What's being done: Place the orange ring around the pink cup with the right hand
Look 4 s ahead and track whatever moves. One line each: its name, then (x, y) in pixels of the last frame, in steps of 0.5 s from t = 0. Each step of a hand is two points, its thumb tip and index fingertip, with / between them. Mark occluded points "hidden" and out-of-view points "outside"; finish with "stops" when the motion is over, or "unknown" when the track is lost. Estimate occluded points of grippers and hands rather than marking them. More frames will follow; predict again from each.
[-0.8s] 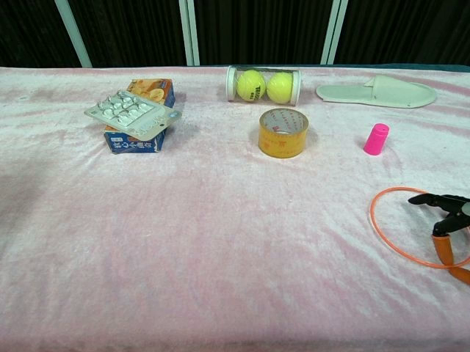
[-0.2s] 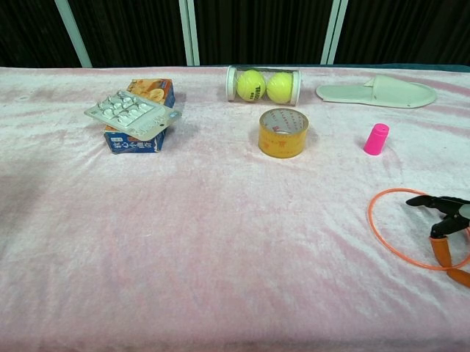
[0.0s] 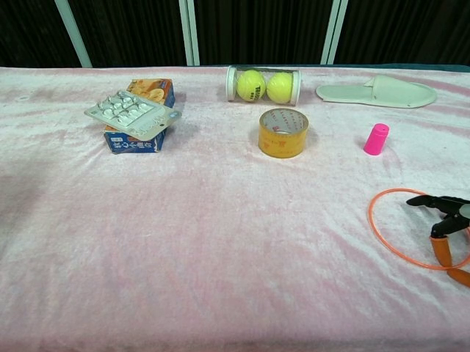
orange ring: (422, 229) (421, 224) (429, 197) (426, 125) (410, 114) (388, 140) (384, 151) stops
robot hand: (447, 271)/(447, 267) (448, 266)/(447, 261) (455, 238)/(455, 233) (448, 161)/(447, 156) (427, 141)/(427, 136) (410, 160)/(406, 157) (413, 163)/(397, 153) (441, 98)/(449, 84) outside

